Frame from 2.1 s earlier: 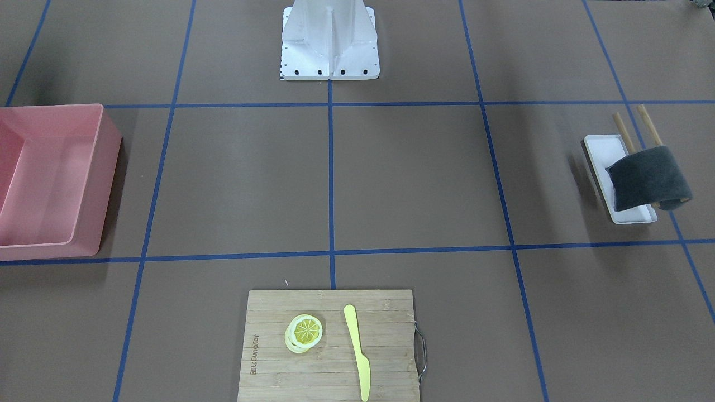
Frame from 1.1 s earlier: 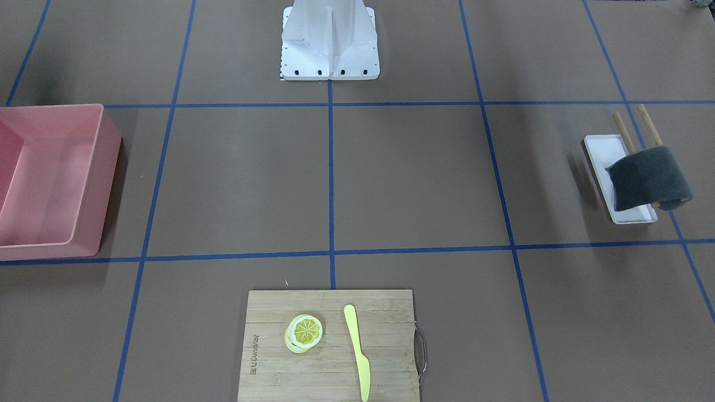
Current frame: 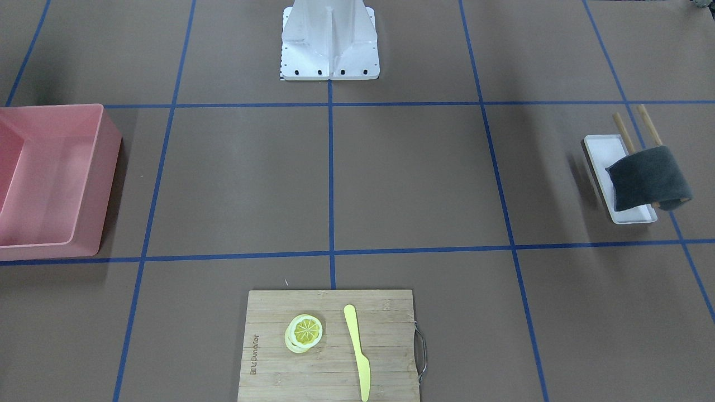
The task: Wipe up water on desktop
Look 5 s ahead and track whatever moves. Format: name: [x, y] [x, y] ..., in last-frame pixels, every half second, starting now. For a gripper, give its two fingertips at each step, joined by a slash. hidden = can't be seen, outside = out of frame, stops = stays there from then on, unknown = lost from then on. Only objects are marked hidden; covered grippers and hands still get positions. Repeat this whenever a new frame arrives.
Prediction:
robot's left gripper: outside outside outside [714, 190]/[680, 184] [696, 190]/[677, 187] [694, 190]/[677, 187] [693, 190]/[678, 187] [692, 190]/[678, 188] [687, 190]/[682, 189] [685, 189]/[684, 189] [682, 183]/[681, 183]

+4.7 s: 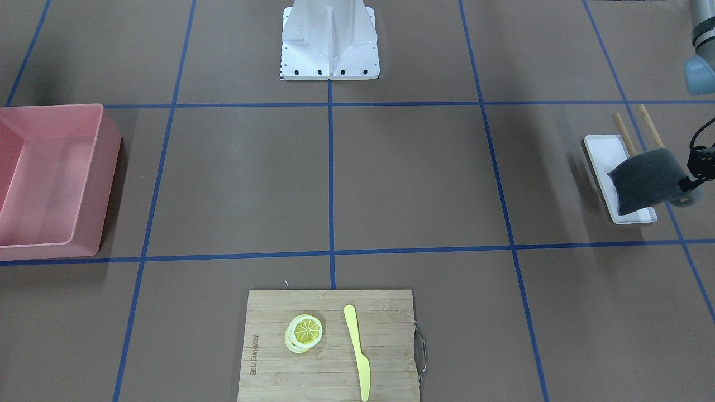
dark grey cloth: [654, 182] [658, 183] [657, 184] [605, 193] [554, 201] [520, 207] [466, 207] [406, 205] [348, 202] [317, 173] [291, 148]
robot's left gripper: [684, 188]/[683, 188] [684, 183]/[683, 183] [680, 187]/[679, 187] [650, 198]/[649, 198] [583, 203]/[582, 203] [518, 211]/[517, 211] [451, 211]/[450, 211] [382, 206]/[381, 207] [347, 189]/[346, 190] [318, 162]/[317, 162] [302, 143]/[301, 143]
robot's right gripper: outside outside outside outside [1, 162]/outside [100, 184]/[51, 195] [211, 176]/[163, 192] [267, 161]/[222, 177] [285, 153]/[241, 169] [290, 150]/[247, 166] [295, 149]/[252, 164]

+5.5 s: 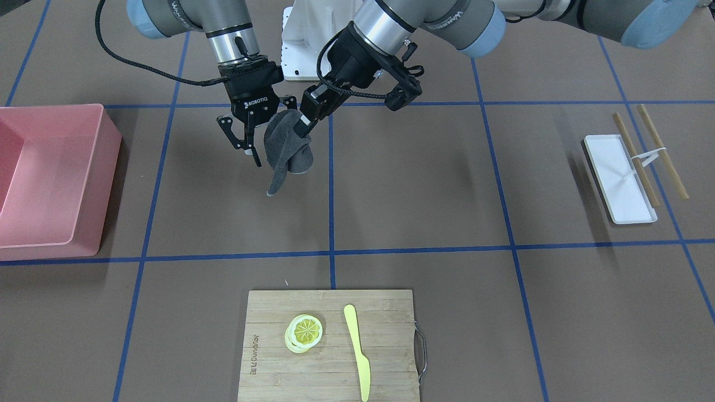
dark grey cloth: [287, 148] [288, 149] [288, 149] [288, 150] [283, 155] [277, 161] [267, 167] [257, 174] [237, 181] [215, 188] [202, 194]
robot's left gripper: [299, 134]/[298, 134] [299, 131]/[298, 131] [301, 131]/[300, 132] [310, 139]/[309, 140] [363, 158]/[339, 163] [437, 186]/[404, 190] [533, 211]/[490, 209] [674, 218]/[618, 207] outside outside outside
robot's right gripper: [290, 154]/[262, 165] [285, 158]/[270, 163] [277, 160]/[276, 160] [274, 159]/[273, 159] [273, 158]/[272, 159] [267, 163]/[266, 163] [257, 169]/[256, 169] [248, 173]/[247, 173] [226, 183]/[224, 183] [199, 191]/[198, 191] [159, 180]/[158, 180]

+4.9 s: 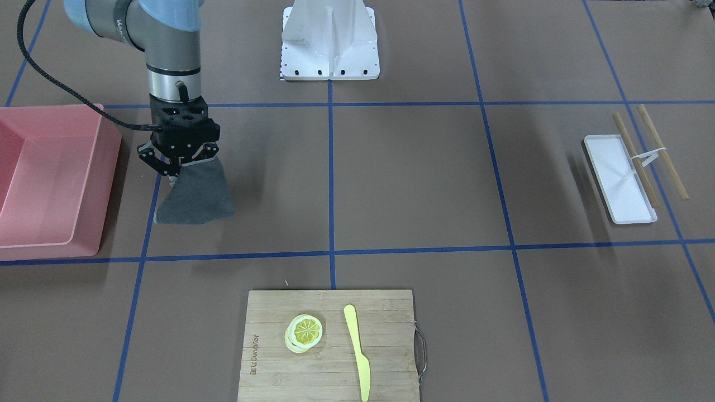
dark grey cloth: [197, 194] [232, 193] [267, 191] [281, 189] [234, 185] [206, 186] [221, 191] [271, 190] [312, 188] [227, 183] [188, 171]
robot's right gripper: [162, 182]/[160, 183] [169, 178]/[168, 178] [243, 177]/[242, 177] [286, 176]/[285, 176] [202, 168]/[201, 168] [155, 174]/[154, 174] [219, 178]/[218, 178] [307, 183]/[306, 183] [301, 176]/[300, 176] [217, 164]/[215, 164] [169, 152]/[168, 152]

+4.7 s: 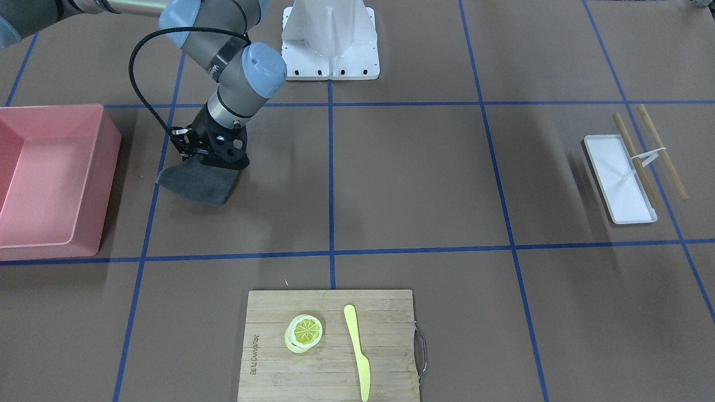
dark grey cloth: [201, 181] [183, 167] [169, 147] [139, 132] [68, 136] [37, 149] [22, 171] [49, 211] stops
robot's right gripper: [193, 161]/[192, 160] [170, 147]/[169, 147] [174, 122]/[172, 121] [126, 121]/[124, 121] [44, 120]/[42, 120] outside outside outside outside outside outside

